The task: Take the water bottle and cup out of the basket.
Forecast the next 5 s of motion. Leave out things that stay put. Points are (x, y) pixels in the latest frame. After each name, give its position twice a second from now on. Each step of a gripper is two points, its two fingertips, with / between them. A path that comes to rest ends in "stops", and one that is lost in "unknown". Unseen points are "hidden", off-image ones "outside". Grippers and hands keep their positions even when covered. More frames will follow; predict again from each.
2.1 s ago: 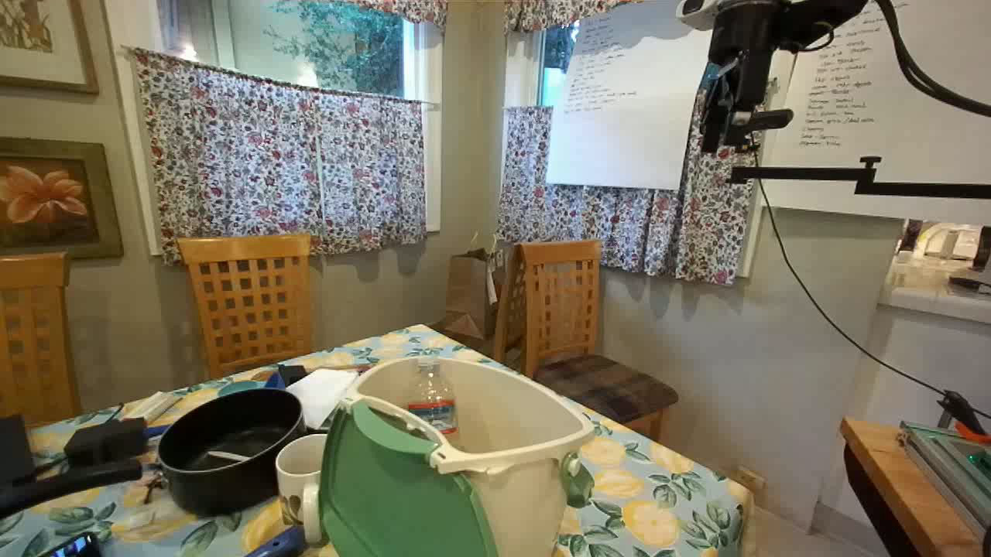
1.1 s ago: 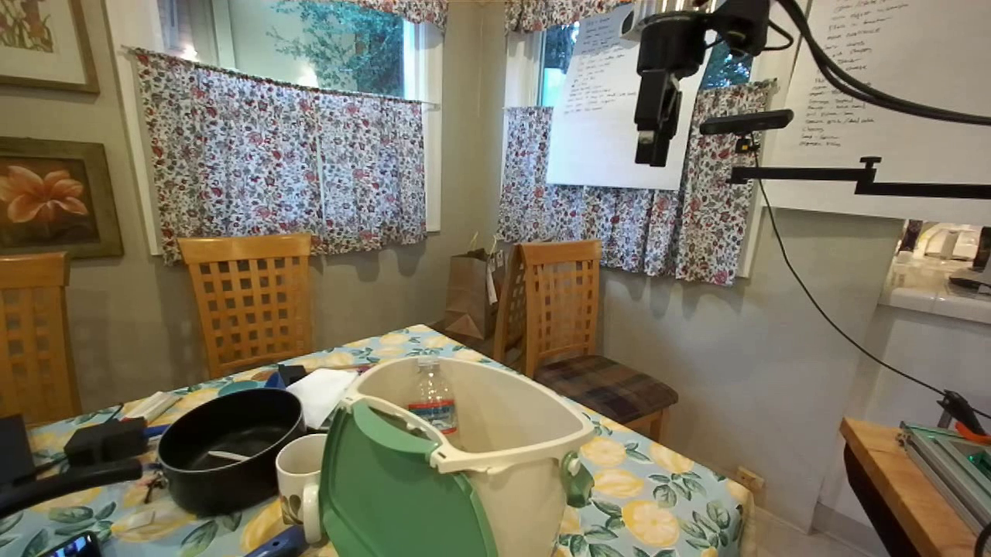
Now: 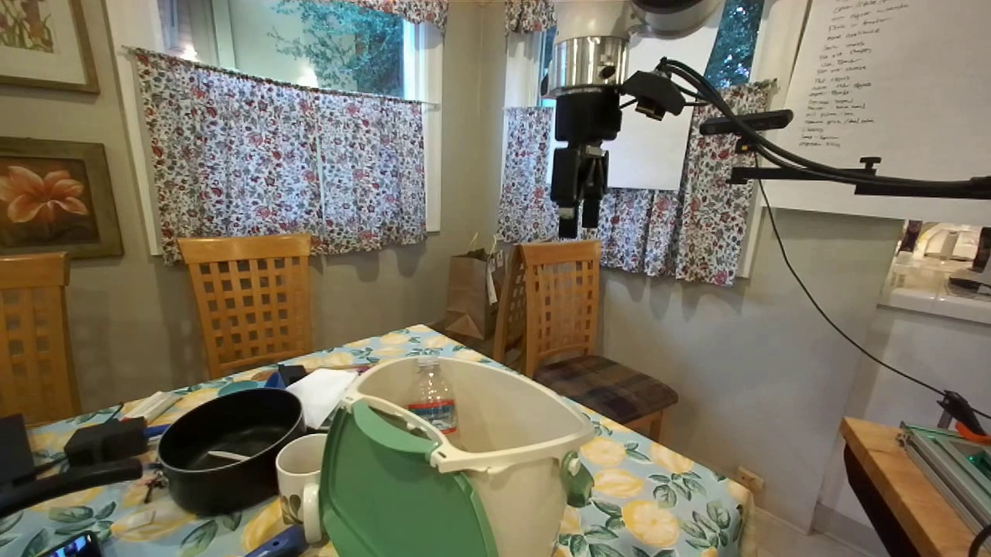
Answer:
gripper: (590, 227)/(568, 237) (586, 229)/(562, 239) (539, 260)/(512, 274) (505, 296)/(479, 321) (478, 322)/(454, 353) (475, 332)/(450, 365) (464, 326)/(430, 356) (453, 343)/(414, 375) (448, 351)/(408, 385) (444, 360)/(420, 384) (446, 372)/(423, 397)

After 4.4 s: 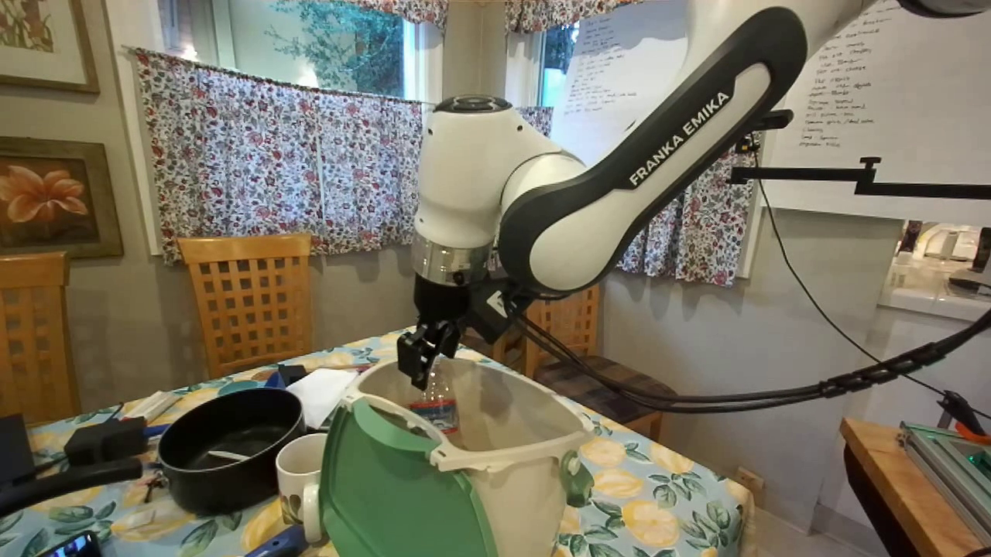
clear water bottle with red and blue label: (435, 429) (434, 425) (432, 421) (431, 417) (433, 412) (432, 420) (432, 423) (432, 424) (430, 425) (425, 428) (408, 399)
gripper: (446, 357)/(419, 384) (447, 367)/(420, 396) (438, 379)/(430, 388) (431, 378)/(430, 378) (425, 367)/(411, 381) (435, 345)/(403, 378) (440, 347)/(405, 386) (428, 359)/(394, 398) (422, 375)/(399, 405) (414, 381)/(400, 398) (393, 347)/(381, 358)

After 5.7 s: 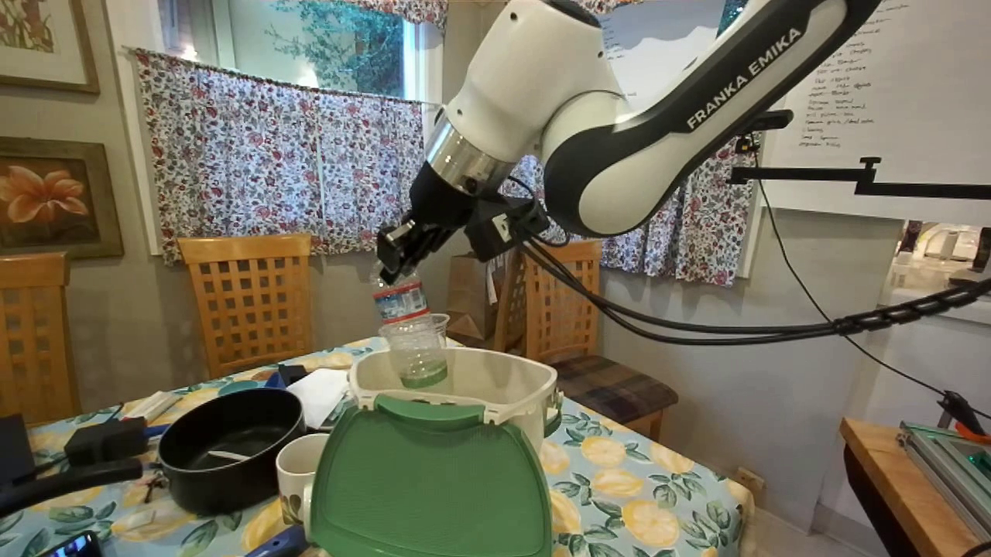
clear water bottle with red and blue label: (409, 322) (431, 292) (458, 261) (491, 257) (517, 282) (539, 307) (545, 326) (542, 334) (537, 339) (532, 342) (527, 346)
clear plastic cup with green band: (420, 357) (438, 322) (461, 289) (491, 285) (517, 308) (539, 331) (545, 349) (543, 357) (539, 361) (534, 364) (530, 366)
gripper: (400, 272)/(385, 278) (425, 235)/(410, 239) (462, 199)/(446, 200) (499, 203)/(483, 203) (535, 236)/(519, 236) (549, 258)/(534, 258) (552, 279)/(538, 280) (547, 290)/(533, 291) (540, 293)/(527, 295) (538, 292)/(525, 295) (530, 297)/(517, 301)

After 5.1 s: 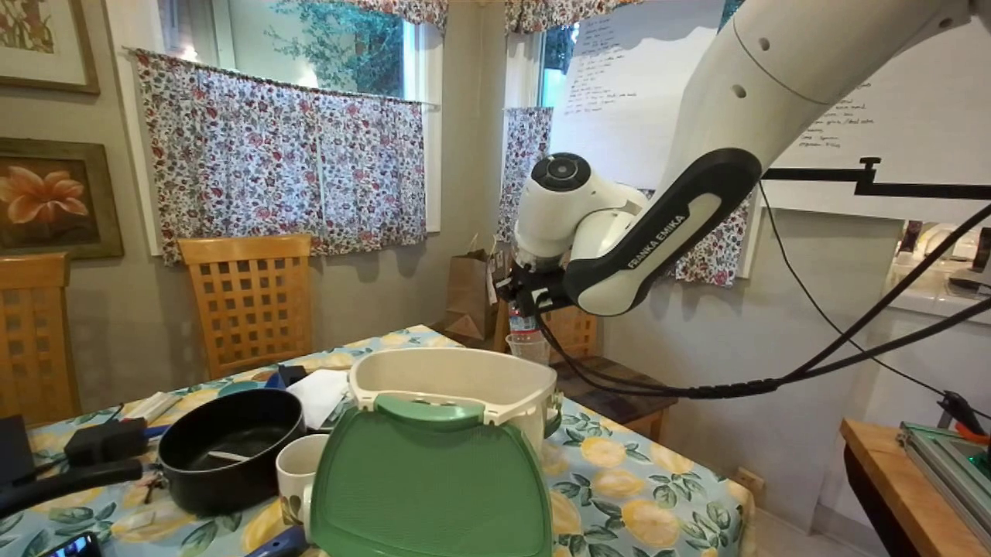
clear water bottle with red and blue label: (526, 347) (519, 354) (517, 351) (520, 343) (512, 340) (506, 348) stops
clear plastic cup with green band: (530, 367) (523, 374) (522, 371) (523, 363) (516, 360) (508, 368) (505, 374) stops
gripper: (528, 300)/(515, 303) (521, 311)/(507, 315) (520, 308)/(506, 311) (524, 300)/(511, 303) (515, 300)/(502, 302) (508, 308)/(495, 310) (508, 318)/(494, 320) (515, 317)/(484, 321) (519, 315)/(478, 321) (511, 309)/(468, 314) (504, 296)/(458, 299)

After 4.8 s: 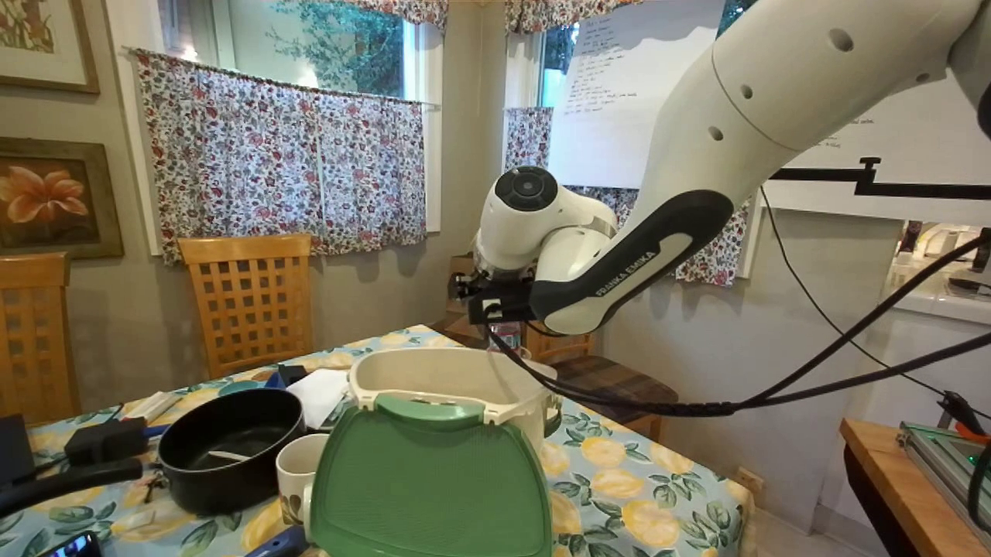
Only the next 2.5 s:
gripper: (507, 298)/(463, 301) (501, 292)/(453, 295) (515, 290)/(466, 291) (558, 291)/(510, 298) (594, 282)/(545, 290) (614, 280)/(563, 286)

